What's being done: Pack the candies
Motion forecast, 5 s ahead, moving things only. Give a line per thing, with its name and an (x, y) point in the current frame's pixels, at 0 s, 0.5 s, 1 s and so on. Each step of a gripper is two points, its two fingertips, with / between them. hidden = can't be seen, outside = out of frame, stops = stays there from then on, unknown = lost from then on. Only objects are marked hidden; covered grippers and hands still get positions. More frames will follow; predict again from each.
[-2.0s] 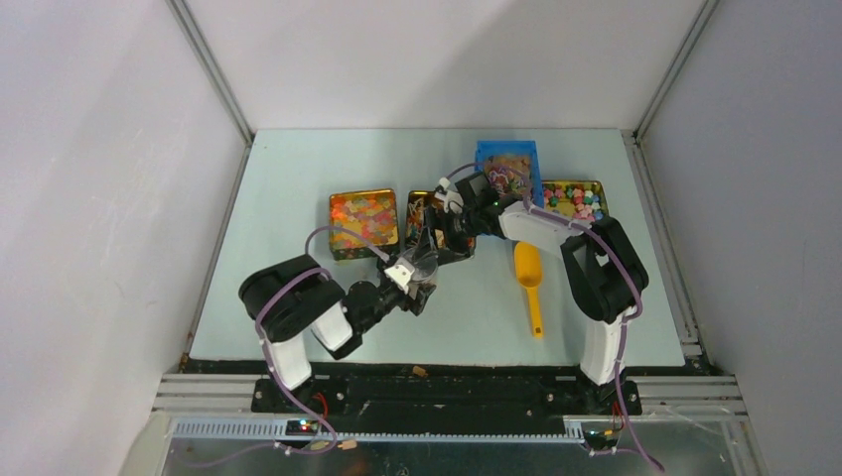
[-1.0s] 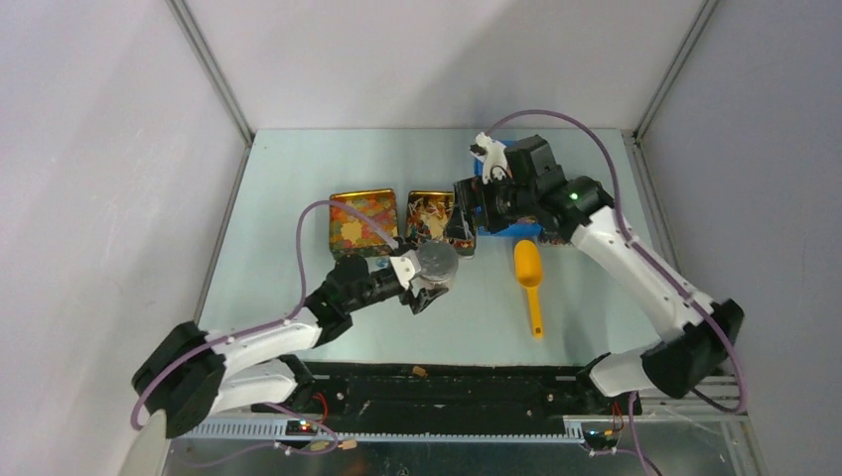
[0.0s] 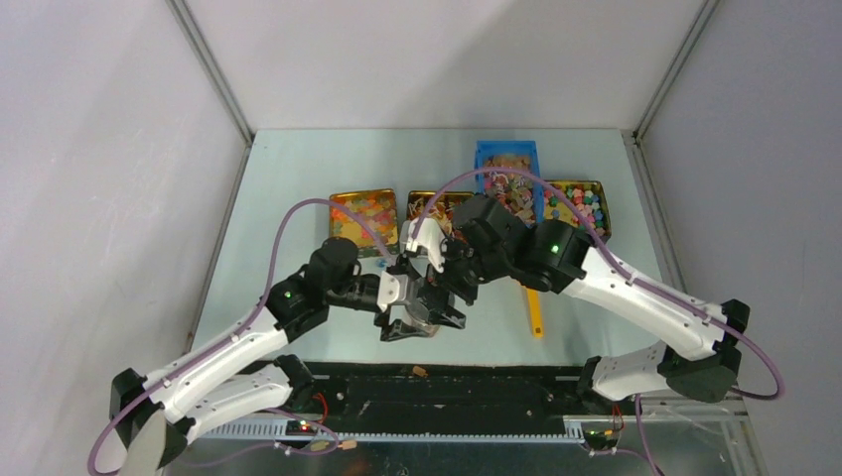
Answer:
clear candy jar: (424, 309) (420, 309) (417, 302) (412, 285) (406, 265) (409, 265) (415, 283) (416, 306) (415, 316) (415, 309) (412, 295)
silver jar lid: (428, 302) (424, 302) (421, 295) (416, 277) (409, 256) (413, 256) (418, 277) (419, 301) (418, 311) (417, 304) (416, 288)
robot's left gripper: (434, 291)/(430, 332) (432, 290)/(428, 332) (430, 289)/(426, 331) (424, 270)/(428, 311) (417, 247)/(431, 285) (404, 241)/(423, 277) (414, 261)/(421, 303) (431, 290)/(421, 334) (432, 300)/(419, 344) (434, 300)/(421, 342) (428, 278)/(426, 321)
robot's right gripper: (426, 320)/(434, 277) (423, 320)/(429, 278) (421, 319)/(427, 277) (411, 298)/(428, 260) (401, 270)/(429, 237) (407, 271)/(443, 239) (443, 298)/(468, 260) (434, 331)/(436, 280) (425, 337)/(421, 287) (423, 334)/(423, 285) (414, 310)/(427, 266)

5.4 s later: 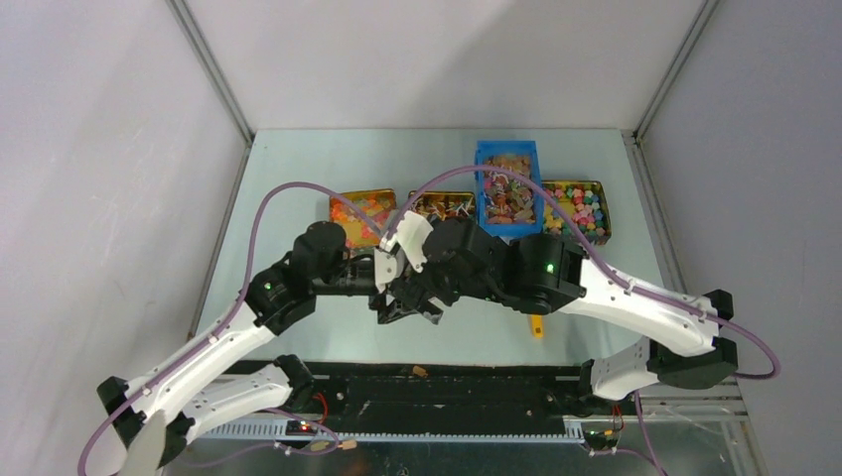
clear candy jar: (410, 284) (409, 269) (414, 268) (414, 290) (413, 309) (411, 312) (410, 298) (411, 285) (413, 278) (420, 276) (435, 281)
silver jar lid: (414, 277) (412, 262) (417, 260) (418, 283) (416, 304) (415, 307) (414, 292) (414, 278) (416, 270) (423, 268) (438, 274)
robot's left gripper: (424, 265)/(428, 307) (413, 249)/(426, 286) (411, 248)/(425, 286) (422, 272)/(422, 315) (428, 297)/(417, 340) (428, 299)/(416, 342) (426, 279)/(424, 321) (422, 268)/(427, 309) (414, 256)/(425, 295) (419, 259)/(427, 299) (431, 271)/(440, 306)
robot's right gripper: (411, 295)/(433, 254) (414, 275)/(444, 247) (417, 285)/(448, 252) (451, 315)/(467, 270) (416, 334)/(414, 284) (415, 336)/(414, 287) (409, 310)/(424, 267) (407, 294)/(430, 256) (411, 287)/(442, 250) (436, 295)/(465, 260) (447, 286)/(477, 254)

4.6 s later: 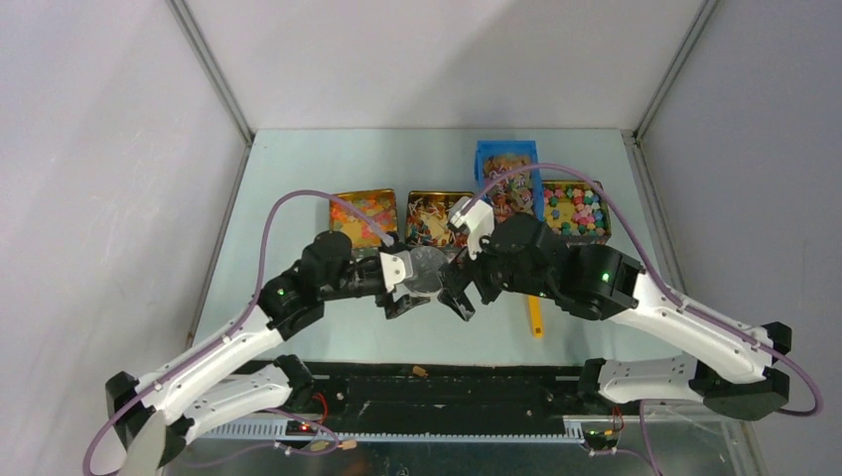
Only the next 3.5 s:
clear candy jar: (422, 276) (438, 283) (446, 292) (447, 299) stops
silver jar lid: (425, 268) (441, 276) (448, 284) (449, 292) stops
robot's left gripper: (422, 258)/(430, 297) (436, 273)/(445, 307) (449, 279)/(457, 311) (445, 281)/(456, 315) (411, 240)/(431, 275) (302, 212)/(338, 214) (278, 222)/(315, 217) (285, 214)/(323, 214)
robot's right gripper: (440, 295)/(469, 260) (447, 286)/(478, 255) (451, 286)/(482, 259) (462, 271)/(495, 249) (518, 242)/(555, 237) (568, 248)/(604, 257) (580, 235)/(618, 243) (563, 233)/(600, 235)

